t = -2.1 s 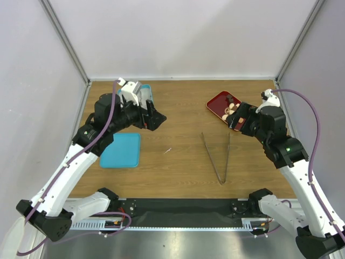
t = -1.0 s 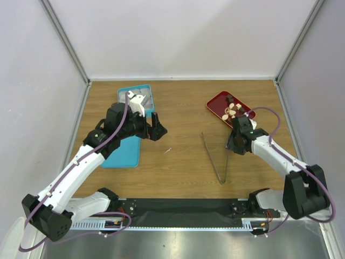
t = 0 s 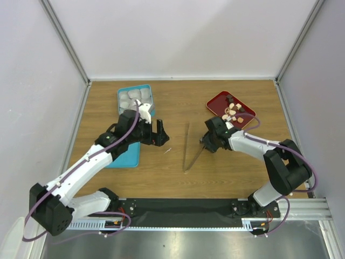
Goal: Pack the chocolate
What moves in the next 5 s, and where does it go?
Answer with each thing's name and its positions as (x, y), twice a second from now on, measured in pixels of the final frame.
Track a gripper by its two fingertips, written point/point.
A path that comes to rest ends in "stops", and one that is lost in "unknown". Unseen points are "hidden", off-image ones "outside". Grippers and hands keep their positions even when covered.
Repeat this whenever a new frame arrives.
metal tongs: (195, 148) (195, 148) (195, 148) (195, 148) (193, 147) (192, 145) (190, 136) (194, 128) (205, 121) (215, 114) (218, 115)
robot's left gripper: (154, 135)/(168, 138) (170, 142)/(186, 149) (178, 147)/(194, 155) (182, 148)/(196, 157) (183, 149)/(197, 155) (186, 151)/(196, 155) (182, 139)/(193, 144) (182, 133)/(193, 138) (197, 113)/(207, 120) (208, 112)/(217, 119) (212, 114)/(220, 121)
robot's right gripper: (202, 142)/(207, 147) (211, 118)/(225, 130) (243, 106)/(259, 115) (235, 113)/(251, 122) (233, 115)/(249, 123) (236, 116)/(253, 124) (237, 117)/(254, 124) (240, 116)/(257, 124) (249, 112)/(266, 120) (253, 112)/(271, 121) (253, 112)/(271, 121)

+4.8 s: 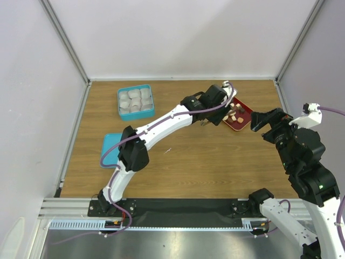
metal tongs: (218, 114) (220, 118) (221, 120) (221, 123) (219, 128) (220, 125) (220, 123) (221, 122) (221, 121) (218, 114) (199, 99)
robot's left gripper: (212, 113)/(220, 119) (214, 120)/(221, 126) (215, 123)/(222, 128) (216, 126)/(222, 131) (215, 131)/(221, 136) (215, 129)/(221, 134) (216, 128)/(221, 132) (219, 124)/(224, 127) (219, 124)/(223, 127) (218, 120)/(222, 123) (195, 99)/(199, 101)

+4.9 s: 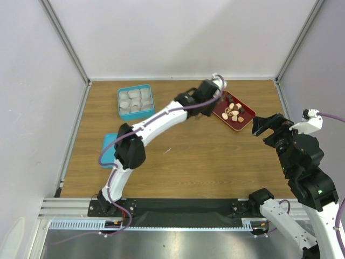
metal tongs: (209, 101) (155, 89) (138, 88) (141, 93) (141, 95) (141, 96) (166, 95) (199, 102) (213, 116) (216, 120) (215, 120)
robot's left gripper: (206, 107)/(210, 109) (140, 85)/(145, 85) (136, 88)/(141, 88) (138, 98)/(142, 98) (137, 98)/(143, 98) (137, 99)/(144, 99) (143, 91)/(149, 92) (196, 105)/(203, 109) (210, 123)/(217, 128) stops
robot's right gripper: (255, 117)/(274, 125) (249, 116)/(267, 124) (245, 115)/(263, 123) (244, 115)/(263, 122) (244, 115)/(263, 122) (245, 115)/(263, 122) (246, 115)/(265, 123) (258, 116)/(277, 124) stops

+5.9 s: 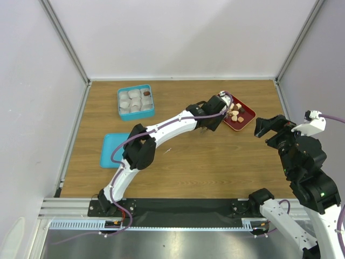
metal tongs: (215, 119) (207, 99) (162, 95) (136, 92) (131, 95) (133, 98) (132, 98) (152, 94) (194, 111) (215, 121) (220, 123)
white chocolate: hidden (219, 87) (170, 85) hidden hidden hidden hidden hidden (135, 96) stops
robot's left gripper: (211, 123)/(215, 126) (203, 102)/(208, 105) (159, 99)/(164, 101) (133, 97)/(138, 96) (127, 100)/(132, 99) (129, 104)/(135, 104) (128, 104)/(135, 103) (139, 95)/(146, 95) (193, 116)/(199, 119) (215, 125)/(221, 129) (216, 126)/(222, 130)
robot's right gripper: (258, 118)/(278, 126) (257, 117)/(276, 126) (253, 117)/(272, 125) (250, 116)/(269, 124) (250, 116)/(268, 124) (251, 116)/(271, 123) (251, 116)/(270, 123) (253, 117)/(272, 125) (258, 119)/(277, 127) stops

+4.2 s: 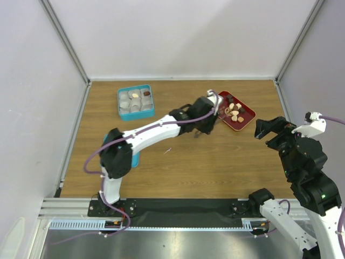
metal tongs: (210, 120) (218, 121) (220, 124) (222, 125) (221, 121) (203, 108) (161, 95) (127, 92) (125, 95) (124, 97) (135, 100)
white chocolate: (234, 118) (234, 118) (234, 118) (234, 117) (233, 111) (213, 97) hidden hidden hidden hidden hidden
robot's left gripper: (206, 124)/(212, 128) (216, 123)/(223, 127) (215, 128)/(222, 132) (217, 129)/(223, 133) (218, 128)/(222, 131) (204, 110)/(209, 112) (152, 95)/(158, 96) (125, 97)/(130, 97) (121, 101)/(126, 100) (119, 104)/(125, 103) (119, 105)/(125, 104)
robot's right gripper: (258, 119)/(278, 128) (259, 120)/(278, 128) (259, 120)/(279, 128) (260, 120)/(279, 128) (260, 120)/(279, 128) (258, 119)/(277, 127) (254, 119)/(273, 126) (251, 118)/(270, 126) (250, 118)/(268, 125) (251, 118)/(270, 126) (252, 119)/(271, 127)

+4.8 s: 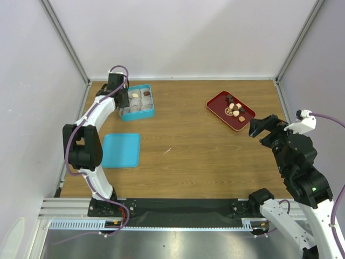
metal tongs: (124, 98) (158, 102) (192, 106) (213, 117) (222, 121) (223, 122) (223, 122) (223, 122) (222, 124) (213, 111) (177, 100)
white chocolate: (236, 113) (236, 113) (236, 113) (236, 113) (236, 113) (236, 113) hidden hidden hidden hidden (217, 86)
robot's left gripper: (119, 106)/(125, 105) (124, 100)/(130, 99) (183, 107)/(189, 110) (212, 125)/(217, 129) (219, 125)/(224, 129) (219, 124)/(224, 129) (219, 126)/(225, 130) (217, 125)/(223, 129) (217, 127)/(221, 130) (216, 116)/(220, 119) (165, 93)/(170, 94)
robot's right gripper: (252, 119)/(271, 127) (252, 119)/(271, 126) (255, 117)/(274, 125) (257, 118)/(276, 127) (258, 119)/(277, 127) (258, 119)/(278, 127) (259, 119)/(278, 127) (259, 119)/(279, 127) (260, 119)/(280, 128) (259, 119)/(278, 128) (255, 119)/(275, 127)

